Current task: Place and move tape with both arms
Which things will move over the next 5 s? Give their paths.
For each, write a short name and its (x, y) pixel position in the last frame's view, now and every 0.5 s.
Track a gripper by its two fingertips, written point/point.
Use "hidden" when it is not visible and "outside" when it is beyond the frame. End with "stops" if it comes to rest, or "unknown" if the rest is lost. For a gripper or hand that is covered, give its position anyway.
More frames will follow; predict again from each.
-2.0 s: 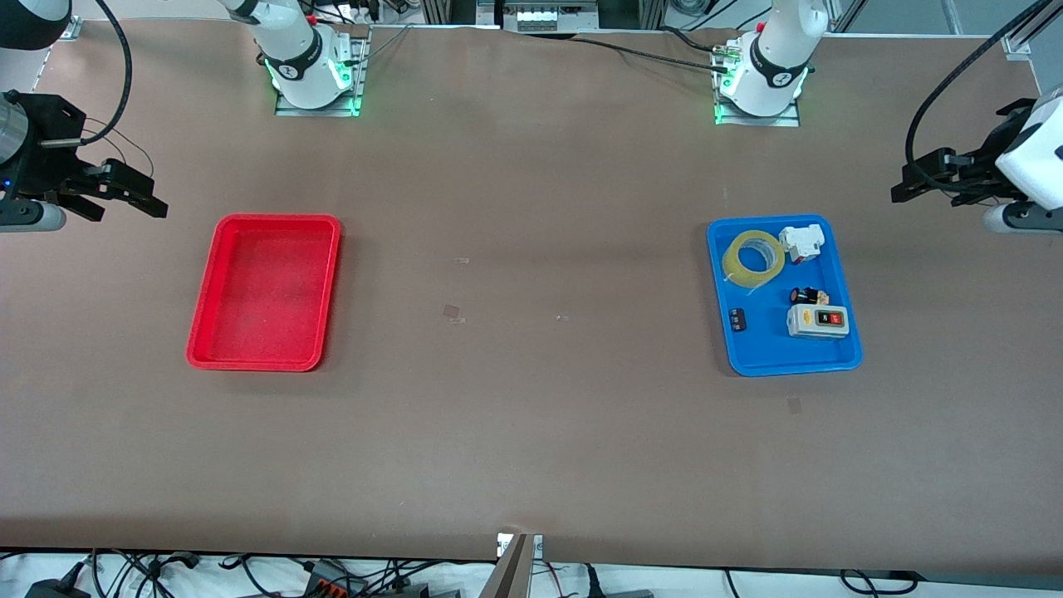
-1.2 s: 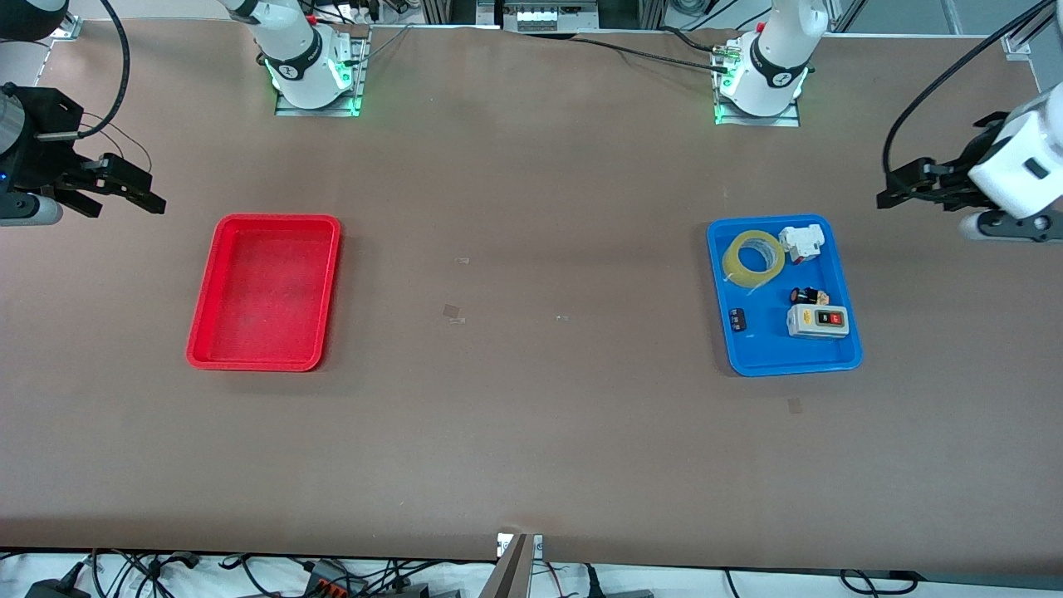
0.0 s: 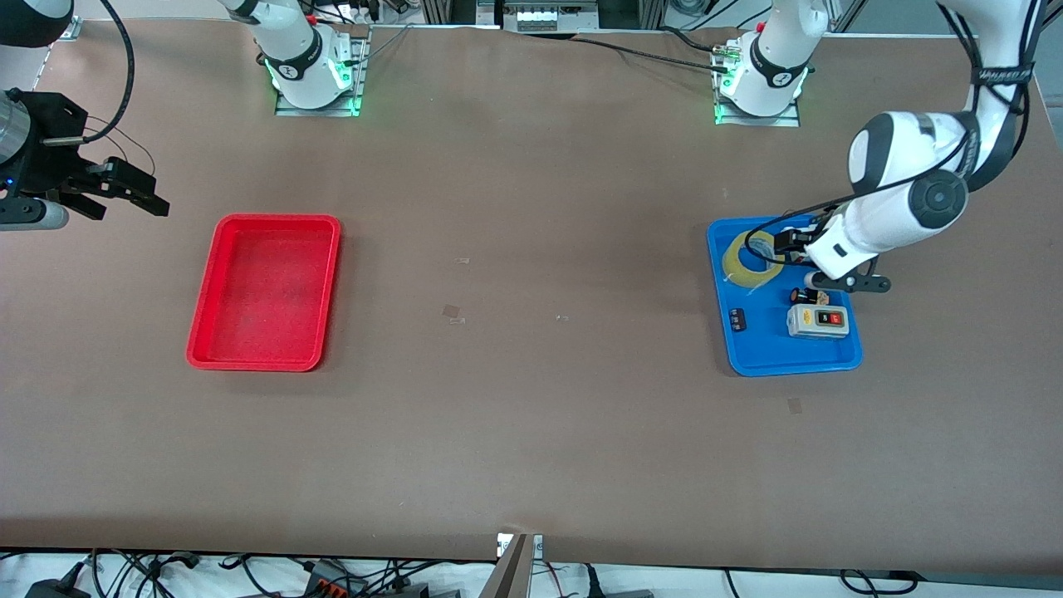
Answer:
yellow tape roll: (754, 259) (754, 259) (751, 259) (763, 259) (674, 261) (558, 275) (529, 278) (517, 279) stops
robot's left gripper: (780, 249)/(825, 252) (757, 254)/(800, 259) (767, 256)/(782, 257) (787, 255)/(796, 256) (701, 255)/(709, 255) (568, 263)/(575, 260) (520, 271)/(545, 259) (608, 301)/(651, 277) (741, 272)/(792, 261) (866, 209)/(925, 208) (939, 194)/(1013, 192)
robot's right gripper: (97, 210)/(158, 208) (97, 210)/(158, 208) (97, 210)/(158, 208) (95, 210)/(157, 209) (102, 210)/(163, 208) (148, 235)/(203, 231) (265, 275)/(316, 261) (323, 295)/(371, 280) (427, 294)/(474, 287) (466, 291)/(510, 286) (476, 290)/(511, 286)

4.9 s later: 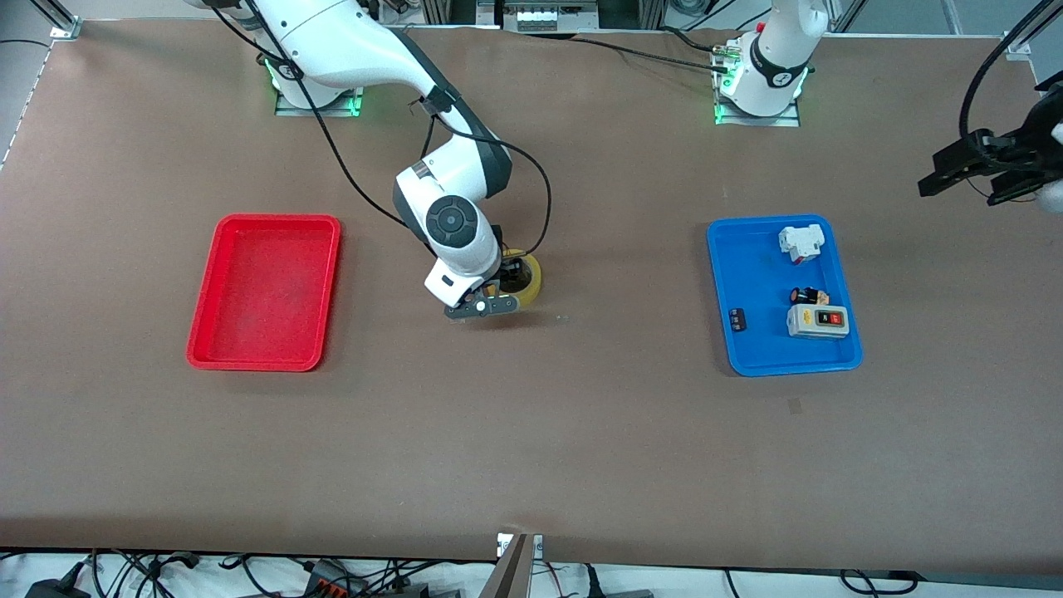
yellow tape roll: (513, 279) (511, 289) (472, 293) (380, 291) (289, 288) (262, 287) stops
robot's left gripper: (930, 187)/(1002, 186) (940, 204)/(1013, 206) (929, 178)/(1000, 183) (926, 191)/(995, 195) (919, 195)/(987, 200) (912, 194)/(980, 200) (910, 197)/(978, 203) (917, 206)/(985, 212) stops
robot's right gripper: (473, 290)/(515, 284) (486, 292)/(497, 291) (453, 313)/(462, 313) (286, 306)/(295, 307) (229, 282)/(237, 283) (235, 284)/(243, 285) (228, 284)/(249, 286) (126, 276)/(182, 281) (75, 271)/(137, 275) (61, 280)/(123, 284) (90, 233)/(149, 236)

